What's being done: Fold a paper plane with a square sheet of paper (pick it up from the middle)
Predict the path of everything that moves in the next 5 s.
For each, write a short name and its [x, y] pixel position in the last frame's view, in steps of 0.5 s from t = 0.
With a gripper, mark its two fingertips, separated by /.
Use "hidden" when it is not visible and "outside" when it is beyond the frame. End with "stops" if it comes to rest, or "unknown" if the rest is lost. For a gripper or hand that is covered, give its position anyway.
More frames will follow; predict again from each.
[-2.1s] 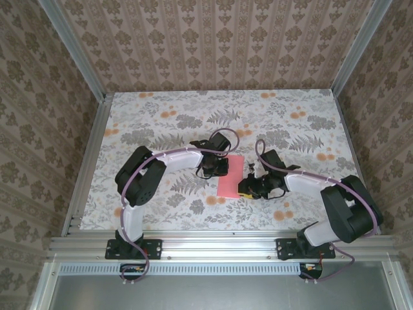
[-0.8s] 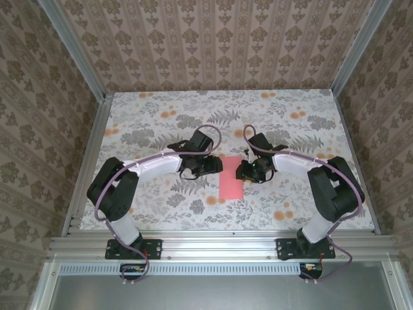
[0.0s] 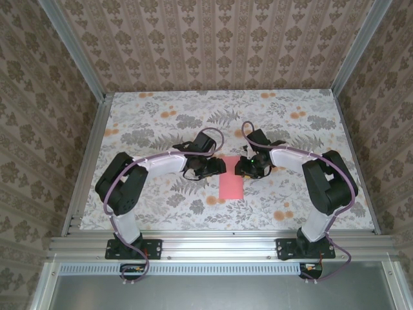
robot's left gripper: [211, 174]/[223, 171] [213, 175]/[224, 172] [214, 176]/[225, 173] [217, 178]/[227, 175] [218, 179]/[228, 176] [218, 179]/[228, 176] [219, 179]/[228, 176] [219, 178]/[229, 175] [220, 178]/[230, 175] [224, 177]/[229, 175] [224, 171]/[229, 169]

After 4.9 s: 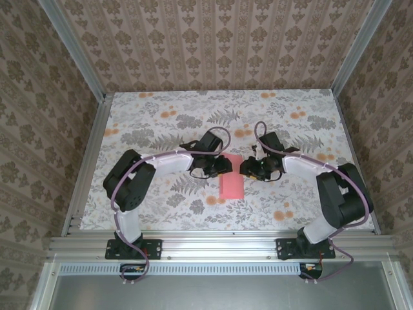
pink folded paper: [232, 176] [232, 176] [232, 176] [232, 176] [232, 176] [232, 176] [232, 176] [230, 174] [229, 170] [218, 169] [213, 177]
robot's left gripper: [224, 173]/[230, 171] [227, 169]/[230, 169] [228, 169]/[229, 168] [228, 169]/[229, 168] [228, 169]/[229, 168] [227, 169]/[229, 169] [222, 171]/[229, 169] [203, 167]/[216, 162] [195, 169]/[206, 164] [188, 166]/[199, 161] [185, 172]/[192, 169]
robot's right gripper: [240, 173]/[247, 175] [243, 174]/[251, 177] [233, 188]/[241, 184] [224, 195]/[233, 187] [222, 193]/[230, 186] [228, 189]/[229, 188] [228, 190]/[228, 190] [222, 189]/[222, 189] [230, 170]/[230, 170] [223, 161]/[223, 161] [216, 180]/[217, 180]

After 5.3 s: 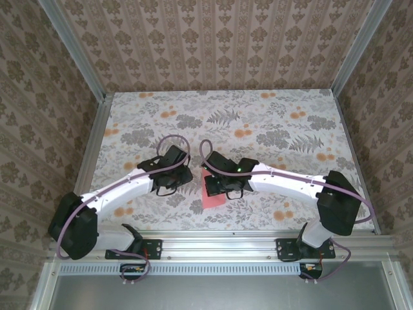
robot's left gripper: [180, 179]/[187, 176] [187, 185]/[191, 183] [194, 195]/[195, 195] [196, 199]/[196, 199] stops

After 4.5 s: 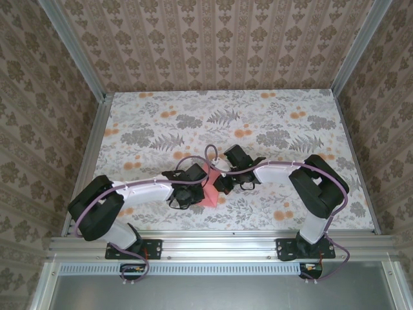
robot's left gripper: [196, 199]/[196, 199] [196, 199]/[196, 199] [196, 199]/[197, 199] [196, 199]/[197, 199] [197, 199]/[197, 199] [197, 199]/[197, 199] [197, 199]/[197, 199] [195, 199]/[196, 198] [200, 182]/[202, 181] [204, 181]/[205, 180] [204, 185]/[205, 184]

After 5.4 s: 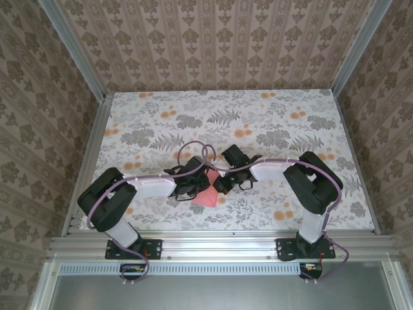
robot's right gripper: [215, 188]/[215, 188] [215, 188]/[215, 188] [215, 188]/[215, 187] [215, 187]/[215, 187] [215, 187]/[215, 187] [215, 187]/[216, 186] [219, 177]/[222, 176] [216, 198]/[216, 198] [214, 199]/[214, 199] [218, 201]/[219, 201] [221, 201]/[221, 201]

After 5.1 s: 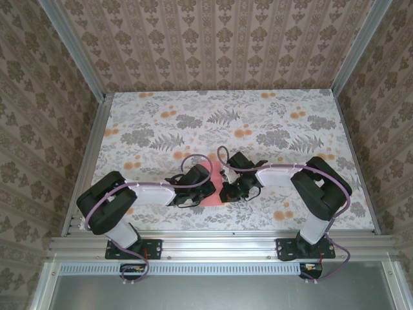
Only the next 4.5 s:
robot's left gripper: [210, 190]/[212, 189] [211, 190]/[213, 189] [211, 189]/[213, 188] [211, 189]/[213, 188] [211, 189]/[213, 187] [208, 182]/[210, 181] [213, 190]/[214, 189] [213, 190]/[214, 190] [208, 187]/[209, 187] [203, 183]/[203, 182]

